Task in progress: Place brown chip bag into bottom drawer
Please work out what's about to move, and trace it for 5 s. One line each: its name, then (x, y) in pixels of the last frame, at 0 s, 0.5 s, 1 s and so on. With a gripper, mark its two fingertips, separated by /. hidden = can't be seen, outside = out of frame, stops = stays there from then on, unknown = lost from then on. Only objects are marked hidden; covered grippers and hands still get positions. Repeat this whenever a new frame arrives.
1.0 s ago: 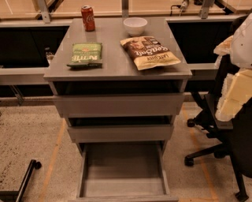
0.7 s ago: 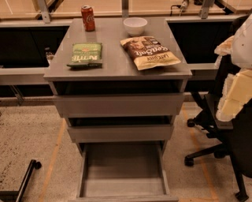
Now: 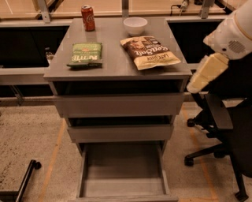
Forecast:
brown chip bag: (149, 52) (149, 52) (149, 52) (149, 52) (149, 52) (148, 53) (147, 54) (156, 59) (161, 71) (156, 96) (150, 125)
robot gripper: (192, 90)/(192, 84) (179, 76)/(178, 72) (166, 68)/(166, 64) (152, 59)/(153, 57) (144, 59)/(146, 60) (143, 64)/(145, 64) (148, 62)/(151, 65) (158, 61)/(161, 64) (165, 72)/(168, 75) (162, 96)/(164, 98) (159, 111)/(161, 114)

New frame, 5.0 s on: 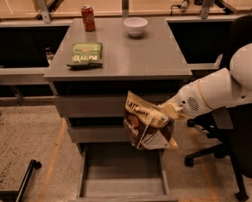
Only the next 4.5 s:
brown chip bag: (150, 125) (147, 124) (135, 135) (126, 157) (121, 176) (120, 183) (119, 184) (120, 183) (121, 181) (122, 181)
robot gripper: (159, 111)/(161, 114) (150, 116)/(152, 119) (138, 126)/(140, 129) (129, 149)/(131, 152) (123, 169)/(126, 172) (123, 175)/(125, 178) (122, 177)/(125, 180) (123, 175)/(125, 178) (124, 174)/(126, 176) (123, 175)/(127, 180)

